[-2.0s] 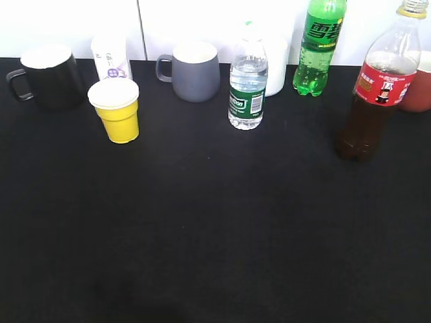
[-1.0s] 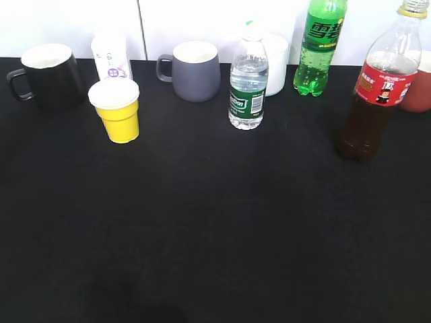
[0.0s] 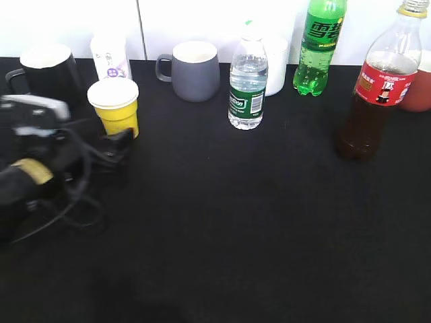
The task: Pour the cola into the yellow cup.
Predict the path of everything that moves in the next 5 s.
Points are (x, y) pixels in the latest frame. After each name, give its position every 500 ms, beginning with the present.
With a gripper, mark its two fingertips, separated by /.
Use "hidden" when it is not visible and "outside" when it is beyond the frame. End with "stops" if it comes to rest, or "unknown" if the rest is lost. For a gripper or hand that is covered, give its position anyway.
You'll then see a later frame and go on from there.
yellow cup: (116, 110) (124, 112) (135, 112) (139, 118) (141, 122) (141, 122) (141, 122) (149, 127) (197, 131) (281, 124) (298, 131)
cola bottle: (381, 87) (381, 87) (381, 87) (381, 87) (381, 87) (381, 87) (382, 87) (387, 78) (395, 58) (395, 51) (393, 55)
robot's left gripper: (94, 128)/(130, 134) (130, 119)/(151, 124) (157, 121)/(174, 136) (163, 130)/(178, 147) (163, 130)/(178, 147) (163, 130)/(178, 148) (163, 131)/(178, 148) (163, 131)/(178, 148) (217, 126)/(234, 147) (300, 136)/(321, 161) (299, 149)/(319, 173)
robot's right gripper: outside outside outside outside (419, 118)/outside (377, 138)/(422, 129) (353, 102)/(392, 95) (354, 90)/(383, 84) (362, 63)/(395, 42) (364, 63)/(390, 23) (368, 65)/(385, 21)

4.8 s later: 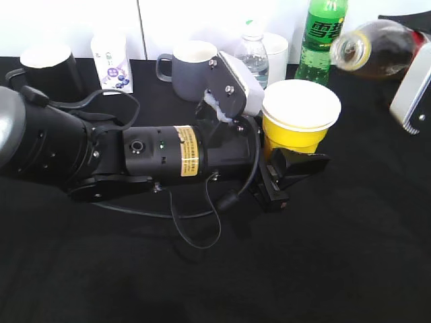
yellow cup: (297, 128) (301, 135) (304, 142) (307, 148) (306, 148) (265, 131) (179, 106) (120, 112) (114, 118) stops
cola bottle: (394, 54) (391, 57) (388, 61) (385, 64) (385, 59) (385, 54) (385, 59) (385, 59) (384, 62) (392, 59) (384, 77)
robot's left gripper: (300, 138)/(321, 161) (301, 150)/(321, 174) (310, 155)/(328, 182) (311, 158)/(329, 186) (310, 158)/(328, 186) (304, 150)/(323, 175) (170, 118)/(188, 128) (123, 122)/(144, 128) (111, 125)/(142, 133) (77, 156)/(110, 166) (79, 137)/(111, 150)
robot's right gripper: (367, 64)/(387, 21) (369, 65)/(383, 22) (370, 65)/(381, 23) (373, 63)/(382, 21) (368, 64)/(381, 21) (347, 64)/(376, 45) (348, 60)/(377, 47) (348, 60)/(377, 47) (349, 62)/(377, 51) (365, 64)/(396, 57) (347, 87)/(379, 79)

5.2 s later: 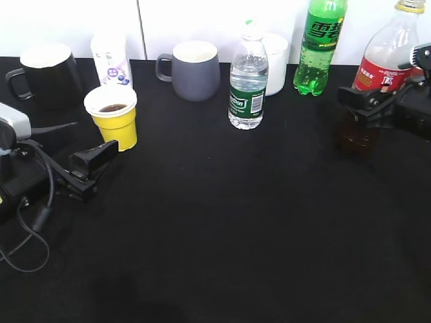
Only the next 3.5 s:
robot's left gripper: (78, 134)/(111, 147) (79, 142)/(111, 155) (49, 160)/(84, 167) outside outside stops
robot's right gripper: (346, 96)/(382, 87) (366, 116)/(404, 103) outside outside outside stops

